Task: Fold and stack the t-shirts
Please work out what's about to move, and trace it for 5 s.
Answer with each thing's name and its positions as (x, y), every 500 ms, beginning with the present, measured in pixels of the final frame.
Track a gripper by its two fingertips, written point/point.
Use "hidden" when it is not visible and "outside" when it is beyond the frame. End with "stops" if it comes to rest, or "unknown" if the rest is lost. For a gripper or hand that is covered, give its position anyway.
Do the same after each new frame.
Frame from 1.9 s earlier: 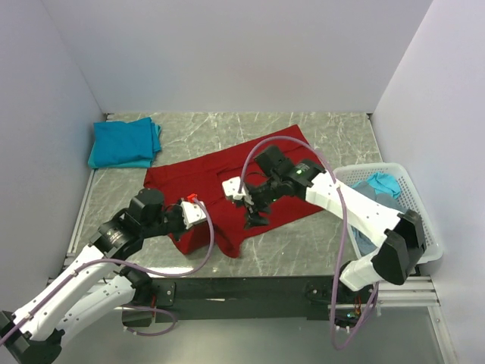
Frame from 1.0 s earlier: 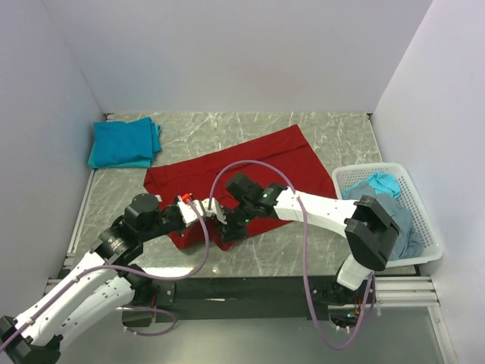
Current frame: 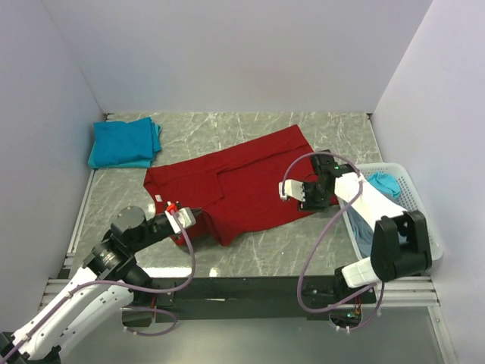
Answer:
robot's left gripper: (202, 210)/(202, 210) (197, 216)/(197, 216) (185, 220)/(185, 220) (172, 222)/(172, 222) (173, 225)/(173, 225) (176, 224)/(176, 224) (177, 224)/(177, 224) (182, 223)/(182, 223) (188, 217)/(188, 217) (191, 217)/(191, 217) (195, 209)/(195, 209)
robot's right gripper: (313, 211)/(312, 198) (306, 217)/(304, 205) (300, 206)/(299, 193) (304, 206)/(303, 193) (323, 210)/(322, 198) (331, 214)/(329, 203) (330, 206)/(330, 205) (327, 189)/(327, 189) (325, 173)/(325, 173) (336, 165)/(336, 165) (332, 162)/(332, 162)

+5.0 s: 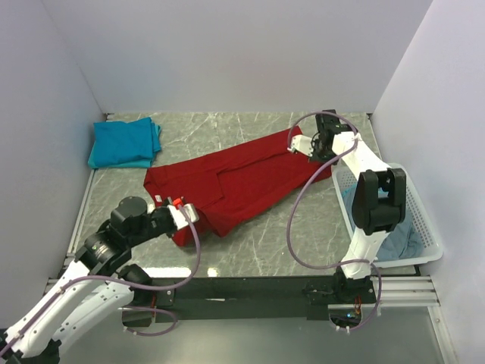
robot's left gripper: (196, 208)/(196, 208) (189, 187)/(189, 187) (180, 172)/(180, 172) (179, 157)/(179, 157) (180, 154)/(180, 154) (181, 152)/(181, 152) (183, 148)/(183, 148) (186, 137)/(186, 137) (181, 139)/(186, 143) (137, 123)/(166, 127) (140, 178)/(166, 177)
robot's right gripper: (332, 162)/(332, 162) (325, 157)/(325, 157) (320, 156)/(320, 156) (318, 154)/(318, 154) (316, 153)/(316, 153) (310, 149)/(315, 138) (298, 146)/(307, 138) (288, 164)/(296, 156) (286, 164)/(294, 156) (282, 182)/(287, 171) (257, 209)/(256, 193)

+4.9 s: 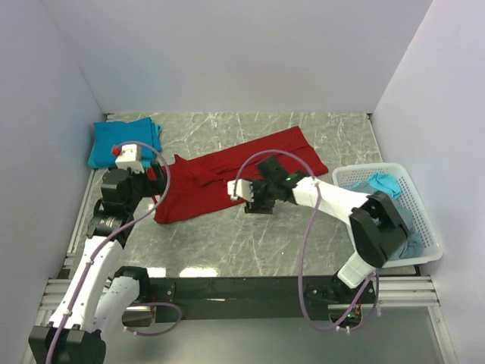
red t-shirt: (232, 175) (232, 175) (232, 175) (232, 176) (234, 184) (239, 203) (239, 203) (239, 203) (239, 203) (239, 203) (254, 190)
robot's right gripper: (257, 210)/(256, 193) (283, 196)/(283, 181) (302, 186)/(303, 173) (307, 179)/(307, 178) (301, 202)/(301, 202) (292, 249)/(291, 247) (258, 185)/(263, 173) (231, 168)/(239, 166) (226, 168)/(234, 166) (224, 173)/(224, 173) (249, 157)/(249, 157)

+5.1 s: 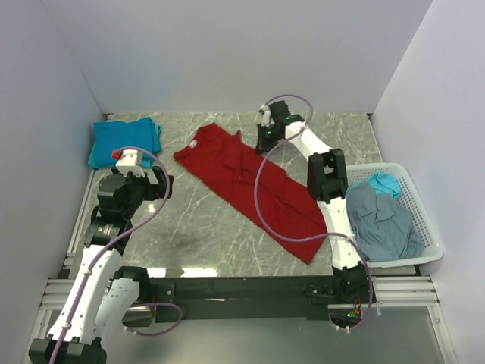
red t-shirt: (256, 188) (264, 183) (263, 181) (260, 180) (257, 179) (249, 176) (247, 177) (246, 179) (242, 194) (237, 208) (236, 209)
robot's left gripper: (146, 175)/(172, 176) (163, 174)/(184, 171) (188, 156)/(198, 148) (200, 146)/(207, 140) (196, 141)/(196, 141) (164, 137)/(173, 132) (132, 131)/(154, 125) (136, 176)/(158, 172) stops
robot's right gripper: (256, 154)/(256, 154) (272, 143)/(279, 142) (275, 175)/(285, 160) (279, 192)/(286, 175) (279, 197)/(283, 181) (258, 222)/(260, 205) (257, 241)/(259, 224) (262, 234)/(262, 233) (237, 264)/(237, 264) (217, 237)/(217, 218) (238, 144)/(252, 139)

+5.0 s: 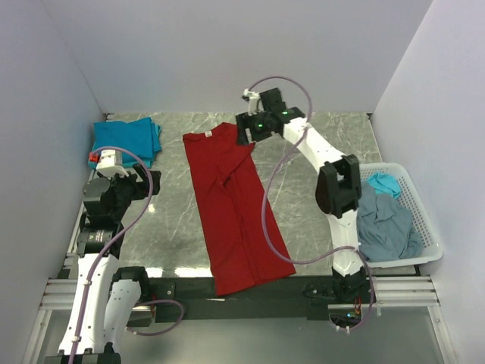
robot's left gripper: (137, 174)/(159, 171) (138, 175)/(160, 172) (138, 174)/(160, 171) (139, 174)/(161, 171) (139, 174)/(161, 171) (139, 174)/(161, 171) (140, 174)/(162, 172) (140, 174)/(162, 172) (141, 174)/(163, 172) (162, 176)/(179, 177) (167, 179)/(183, 180)
robot's right gripper: (236, 144)/(250, 139) (213, 167)/(225, 159) (219, 165)/(228, 158) (215, 168)/(223, 160) (218, 170)/(222, 166) (221, 168)/(221, 168) (214, 171)/(214, 171) (214, 173)/(217, 170) (219, 159)/(227, 149) (224, 144)/(224, 144) (225, 144)/(226, 144)

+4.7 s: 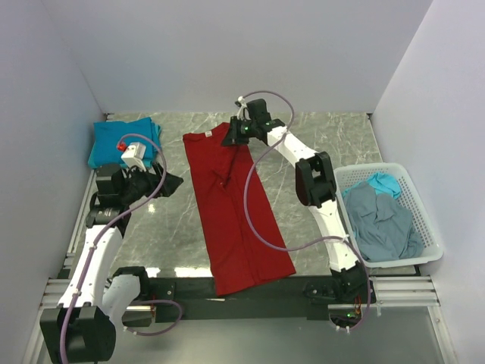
red t-shirt: (236, 209) (236, 209) (236, 209) (236, 209) (236, 209) (236, 209) (236, 209) (235, 208) (232, 203) (228, 197) (227, 196)
robot's left gripper: (166, 178)/(182, 179) (168, 179)/(183, 180) (169, 179)/(184, 180) (200, 179)/(205, 180) (216, 195)/(227, 213) (231, 237)/(243, 256) (186, 173)/(197, 167) (189, 158)/(194, 154) (190, 148)/(192, 147) (188, 140)/(194, 138) (160, 114)/(181, 114)
robot's right gripper: (221, 145)/(222, 145) (233, 146)/(234, 147) (238, 148)/(239, 148) (250, 147)/(253, 145) (284, 244)/(280, 219) (288, 269)/(279, 246) (274, 213)/(278, 194) (276, 210)/(282, 192) (277, 209)/(283, 192) (278, 209)/(284, 192) (270, 254)/(265, 234)

